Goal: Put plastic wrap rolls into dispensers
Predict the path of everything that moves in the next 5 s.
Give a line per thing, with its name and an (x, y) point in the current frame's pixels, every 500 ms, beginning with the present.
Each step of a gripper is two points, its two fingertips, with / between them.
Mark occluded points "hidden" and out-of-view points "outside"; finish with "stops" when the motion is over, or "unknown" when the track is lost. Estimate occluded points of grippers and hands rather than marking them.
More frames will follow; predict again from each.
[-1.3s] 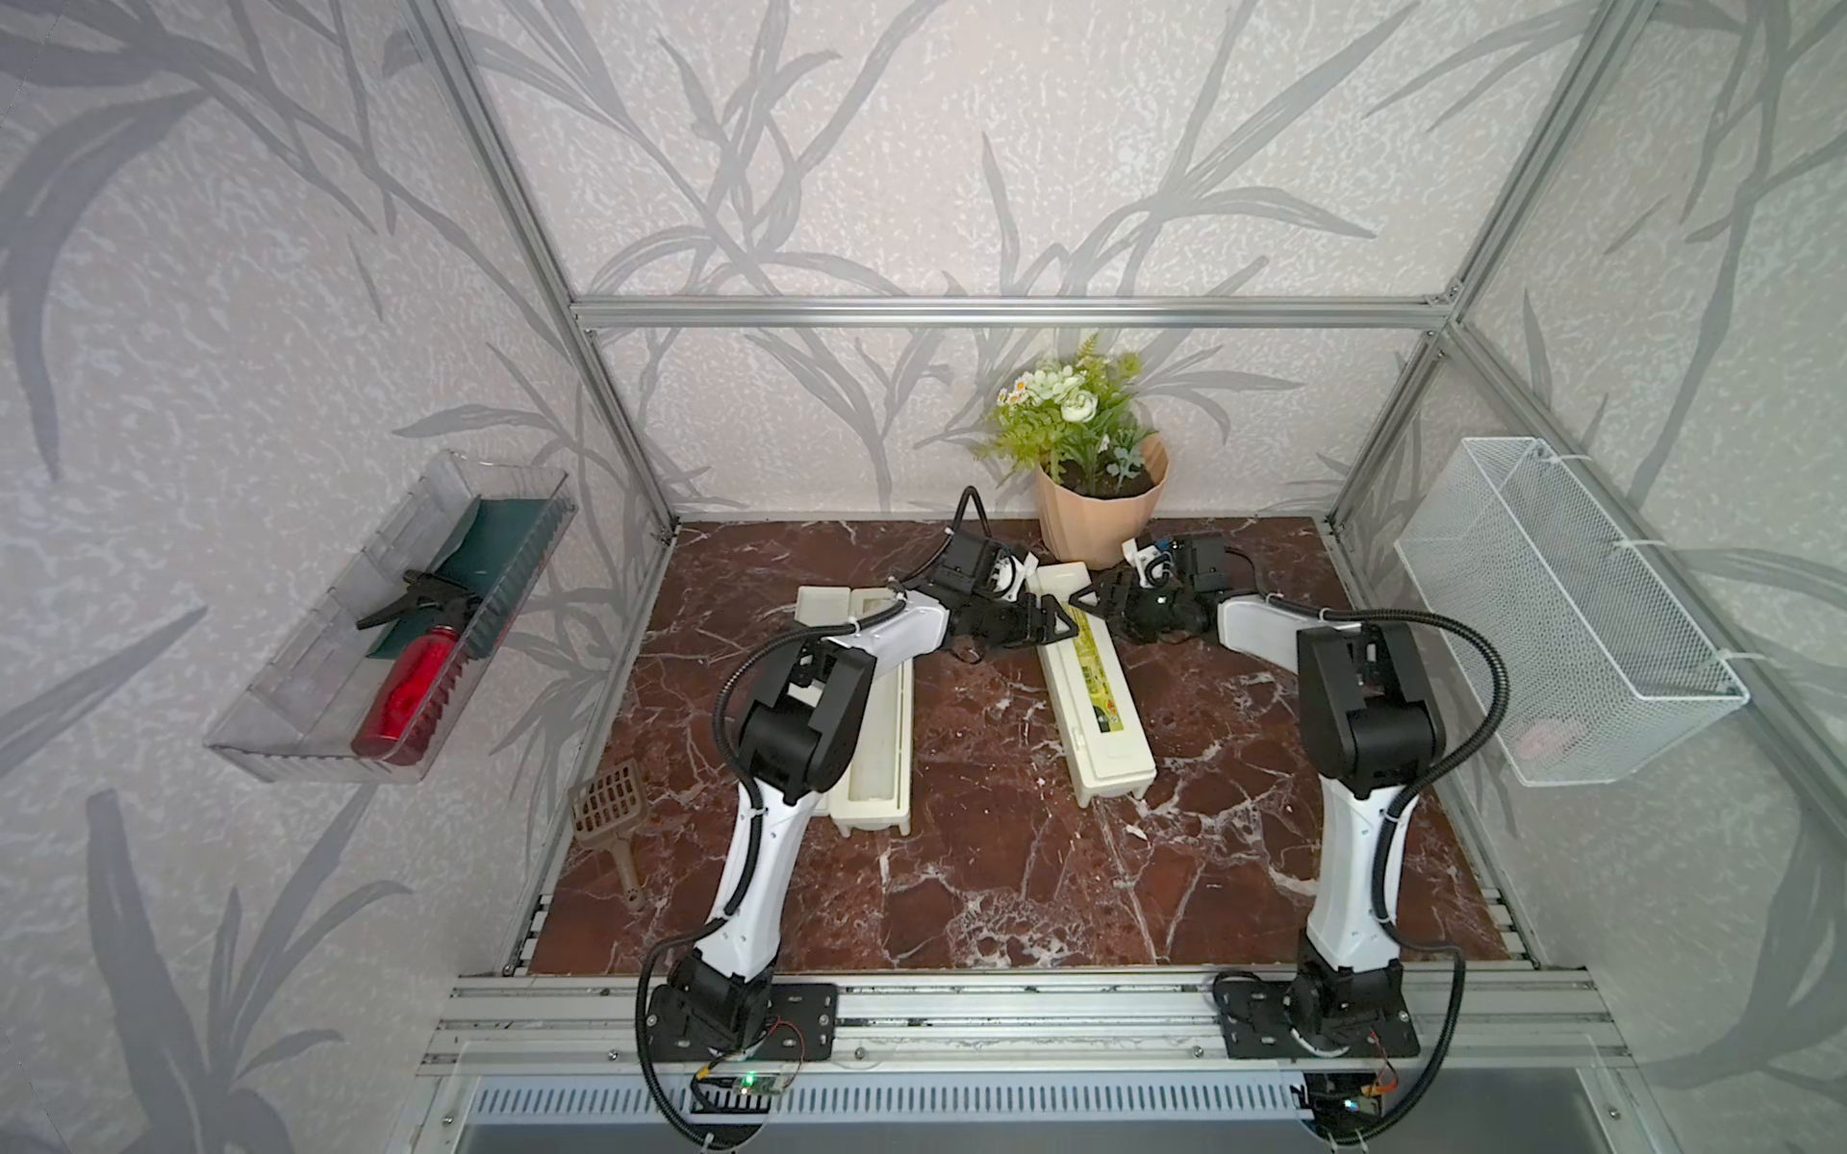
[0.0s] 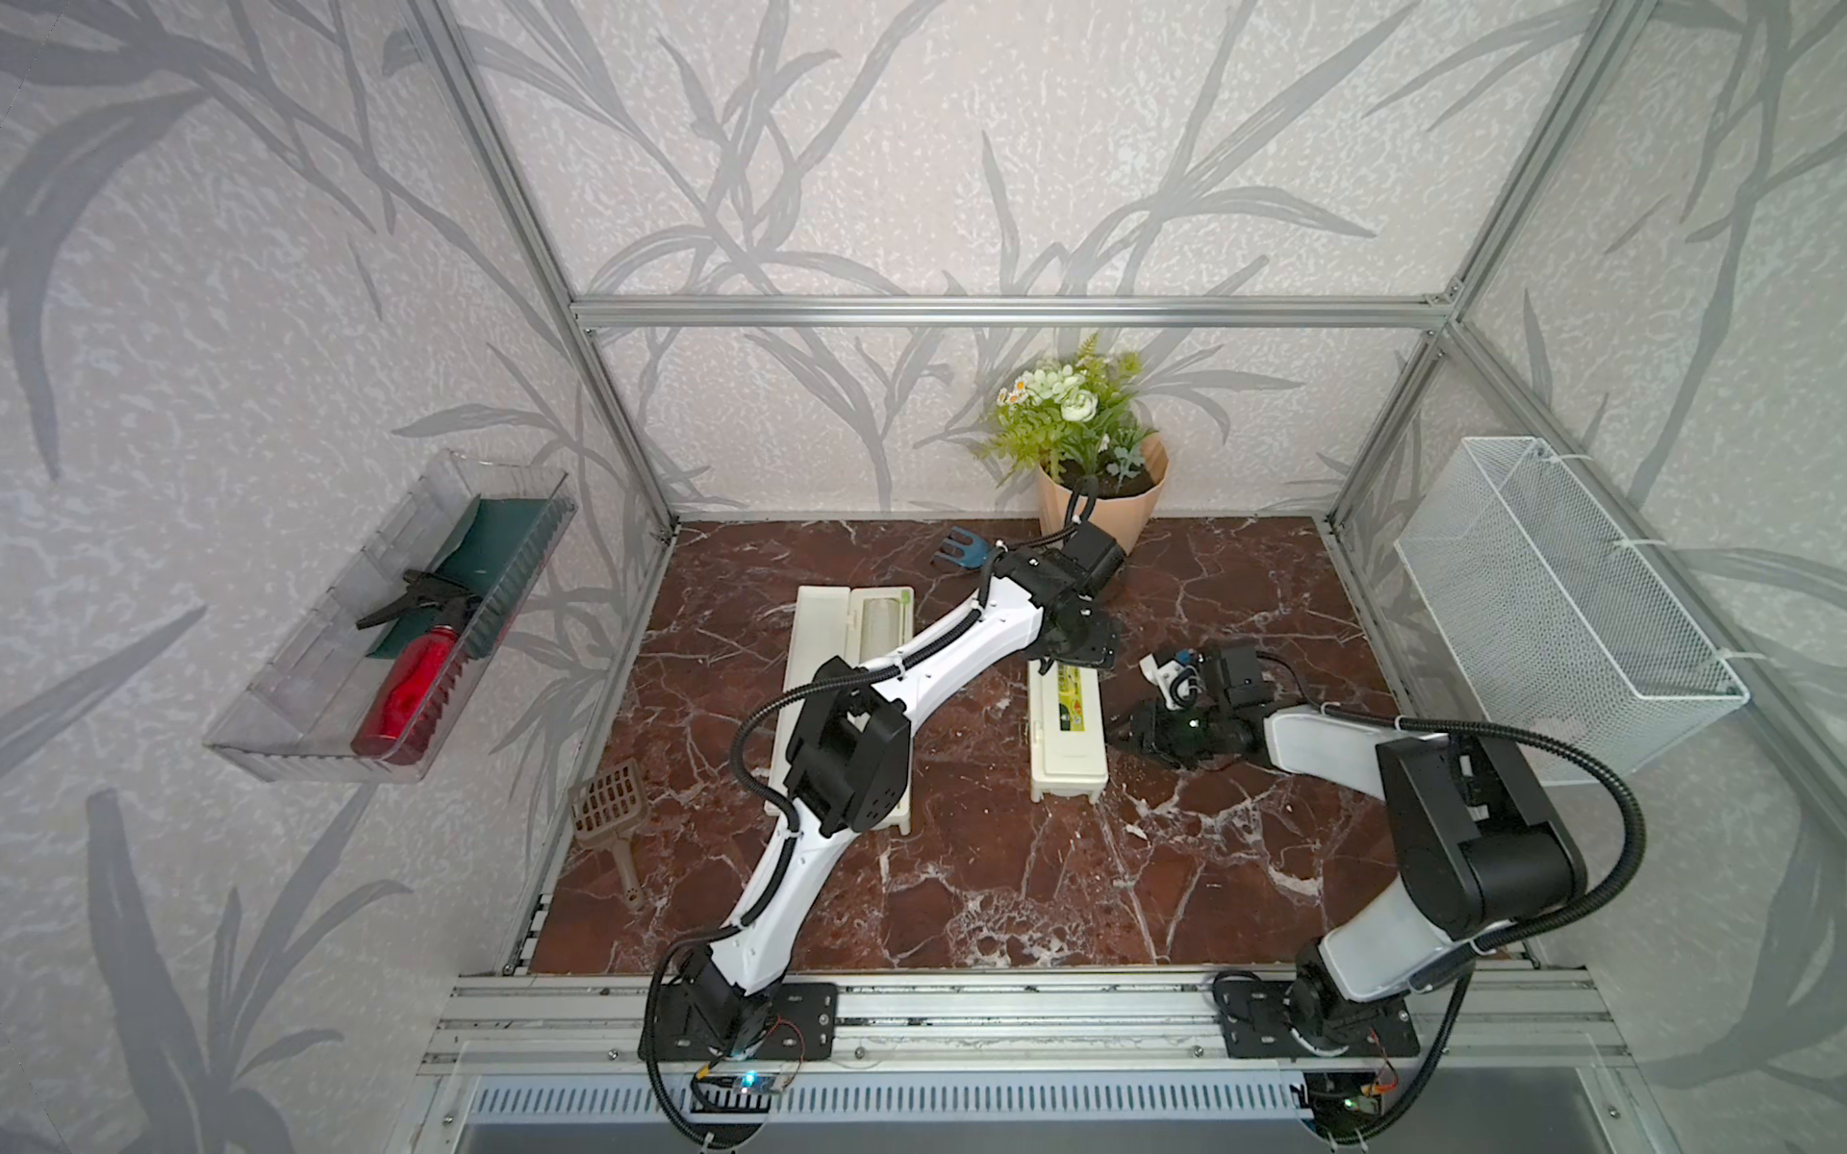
robot's left gripper: (1050, 650)/(1107, 657) (1043, 665)/(1100, 676) (1045, 662)/(1095, 669) (1044, 660)/(1093, 661) (1051, 672)/(1107, 685) (1050, 672)/(1108, 689) (1049, 670)/(1101, 683) (1053, 669)/(1105, 675) (1052, 669)/(1102, 669) (1032, 663)/(1098, 655) (914, 600)/(980, 585)
robot's right gripper: (1101, 736)/(1118, 744) (1100, 725)/(1117, 735) (1112, 709)/(1127, 719) (1114, 649)/(1130, 659) (1123, 645)/(1165, 668) (1140, 646)/(1183, 672) (1140, 653)/(1179, 679) (1127, 659)/(1138, 668) (1102, 632)/(1107, 637) (1073, 621)/(1078, 625) (1040, 614)/(1046, 618)

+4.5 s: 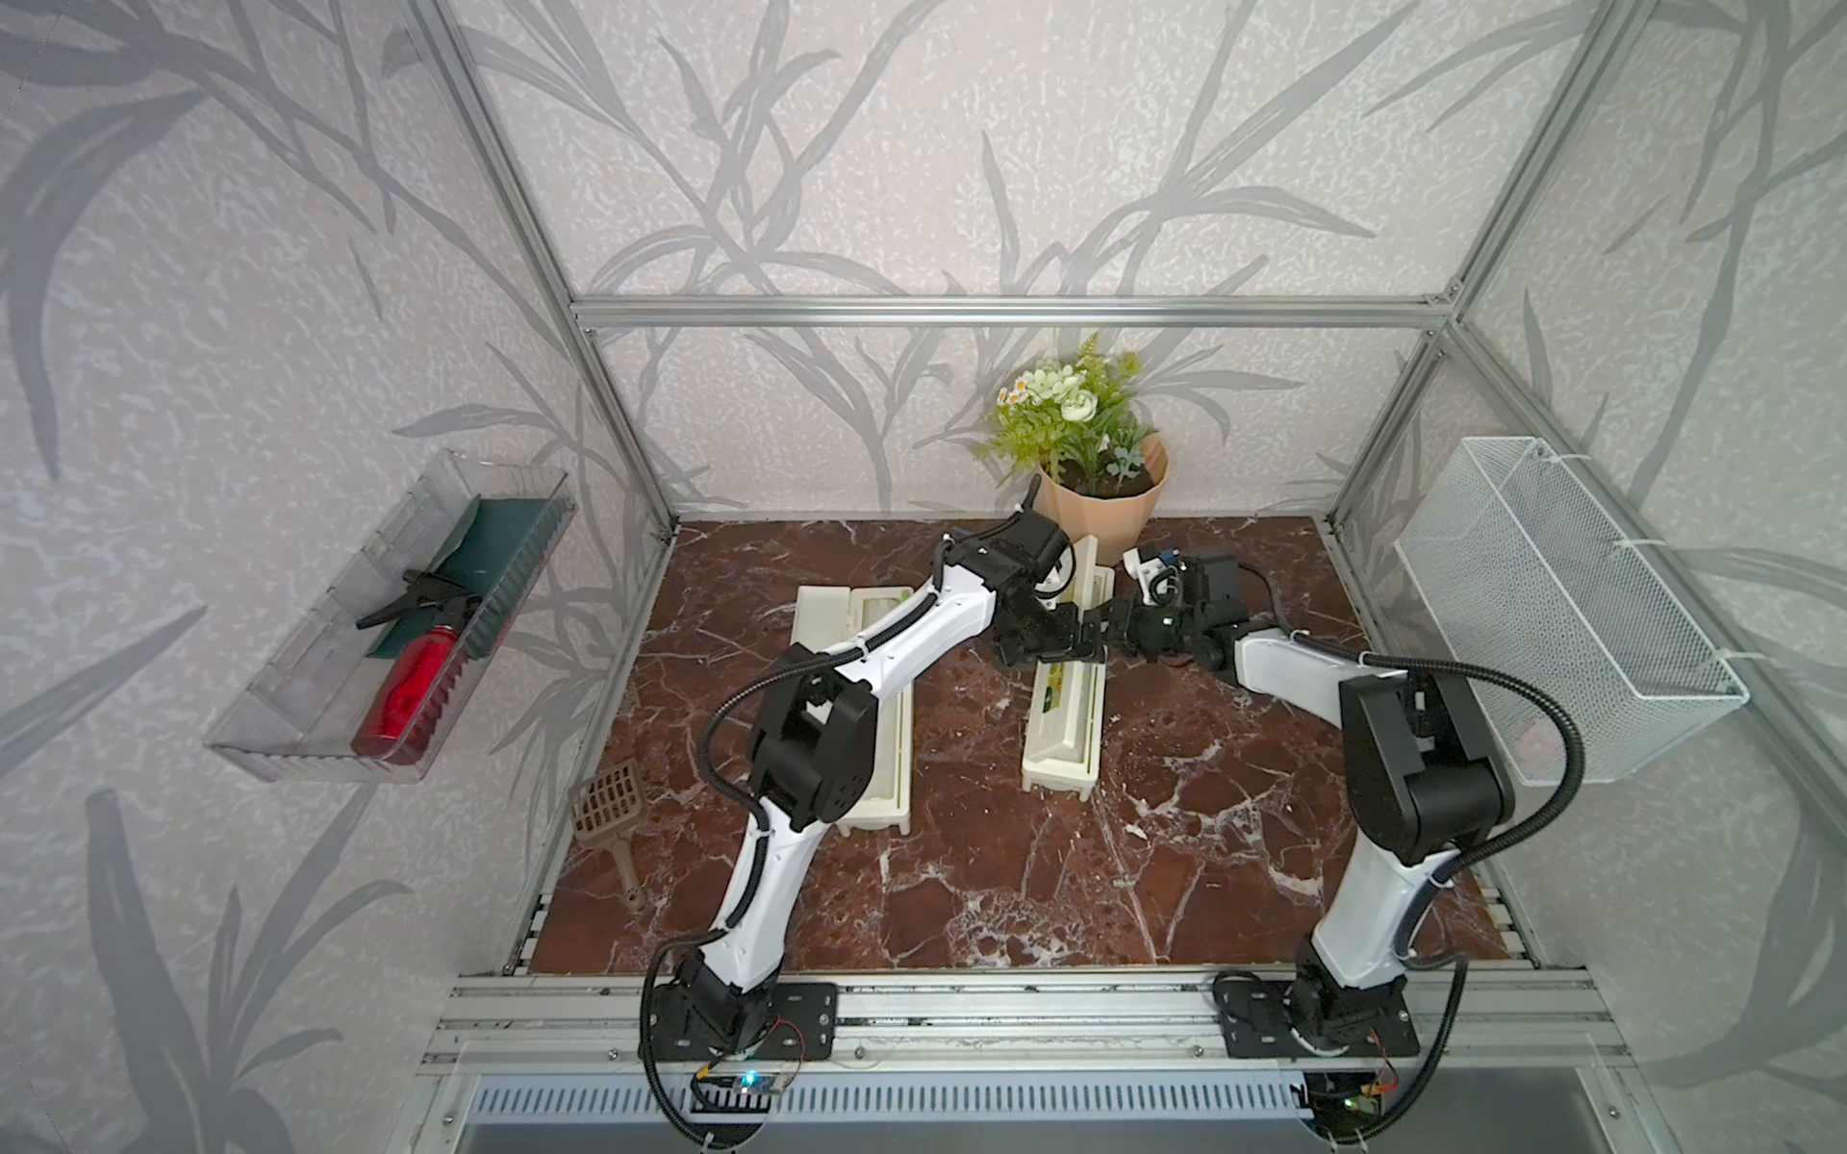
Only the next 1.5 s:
robot's left gripper: (1033, 663)/(1098, 655) (915, 600)/(980, 585) (753, 642)/(825, 624) (723, 655)/(795, 646)
robot's right gripper: (1073, 621)/(1078, 625) (1040, 614)/(1046, 618) (1062, 603)/(1094, 608) (1187, 673)/(1251, 672)

